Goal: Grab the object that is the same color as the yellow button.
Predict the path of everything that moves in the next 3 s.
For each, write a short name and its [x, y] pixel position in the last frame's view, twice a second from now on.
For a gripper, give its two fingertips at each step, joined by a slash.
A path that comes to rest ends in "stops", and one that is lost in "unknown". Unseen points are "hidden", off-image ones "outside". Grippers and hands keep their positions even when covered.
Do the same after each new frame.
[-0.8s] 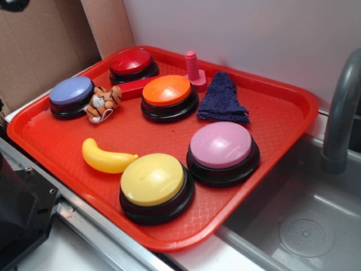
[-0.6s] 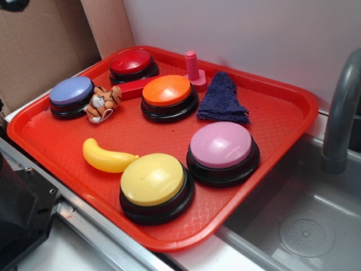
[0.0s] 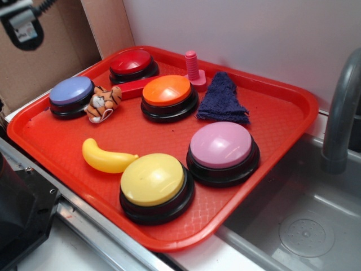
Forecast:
yellow toy banana: [107, 159] [107, 159] [107, 159] [108, 159] [110, 156] [110, 151] [105, 148]
robot's right gripper: [31, 26]/[42, 44] [81, 68]/[78, 96] [111, 114]/[93, 142] [125, 138]/[107, 167] [125, 144]/[106, 174] [124, 148]/[112, 166] [106, 134]/[102, 152]

